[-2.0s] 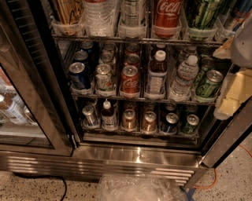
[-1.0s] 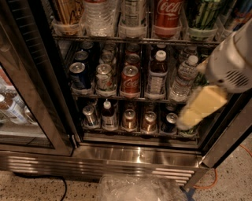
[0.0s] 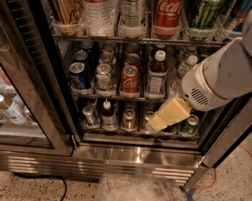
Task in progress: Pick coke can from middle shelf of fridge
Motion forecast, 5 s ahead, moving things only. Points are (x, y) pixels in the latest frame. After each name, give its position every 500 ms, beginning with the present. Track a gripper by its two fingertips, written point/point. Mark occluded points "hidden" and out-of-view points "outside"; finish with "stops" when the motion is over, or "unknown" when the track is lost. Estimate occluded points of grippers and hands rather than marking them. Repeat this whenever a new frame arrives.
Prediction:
robot gripper: (148, 128)/(170, 88) (130, 129)/(155, 98) (105, 132)/(132, 107) (96, 122)/(125, 103) (94, 115)/(123, 98) (100, 113)/(130, 98) (111, 106)/(145, 94) (106, 98)/(140, 90) (91, 95)/(128, 88) (80, 102)/(119, 94) (65, 117)/(113, 101)

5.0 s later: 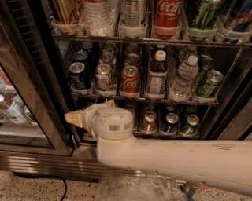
robot gripper: (65, 117)/(113, 101) (55, 121)/(102, 97) (62, 119)/(110, 95) (76, 118)/(126, 96) (93, 116)/(143, 99) (95, 114)/(143, 97) (97, 112)/(143, 95) (100, 105)/(146, 93) (103, 99)/(148, 91) (102, 101)/(148, 90) (102, 101)/(148, 90)

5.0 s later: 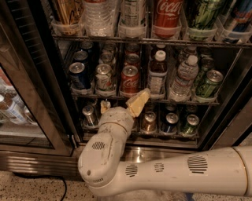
robot gripper: (102, 101)/(148, 90) (99, 99)/(146, 91) (94, 95)/(143, 92) (84, 92)/(134, 91) (74, 90)/(124, 89) (68, 91)/(119, 89) (69, 96)/(119, 93) (76, 99)/(125, 96) (74, 102)/(122, 95) (74, 102)/(118, 94) (80, 99)/(110, 93)

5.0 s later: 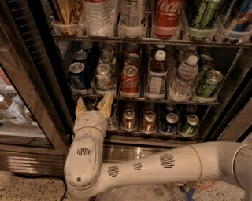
robot gripper: (80, 99)/(110, 93) (82, 97)/(112, 92) (85, 96)/(114, 90) (91, 94)/(120, 88) (96, 91)/(125, 87) (101, 90)/(131, 86) (111, 86)/(136, 84) (112, 85)/(137, 84) (113, 84)/(137, 83) (116, 81)/(142, 81) (118, 78)/(144, 80)

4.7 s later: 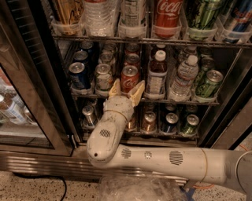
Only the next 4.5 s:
red coke can: (130, 81) (131, 81) (131, 80) (131, 80) (131, 80) (128, 78) (125, 77) (120, 76) (113, 83) (109, 88)
robot gripper: (118, 79)/(143, 81) (119, 77)/(145, 79) (120, 75)/(146, 77) (120, 76)/(144, 77) (120, 77)/(142, 77) (117, 76)/(140, 75) (114, 75)/(137, 73) (109, 77)/(133, 72) (102, 85)/(128, 78) (98, 91)/(124, 83)

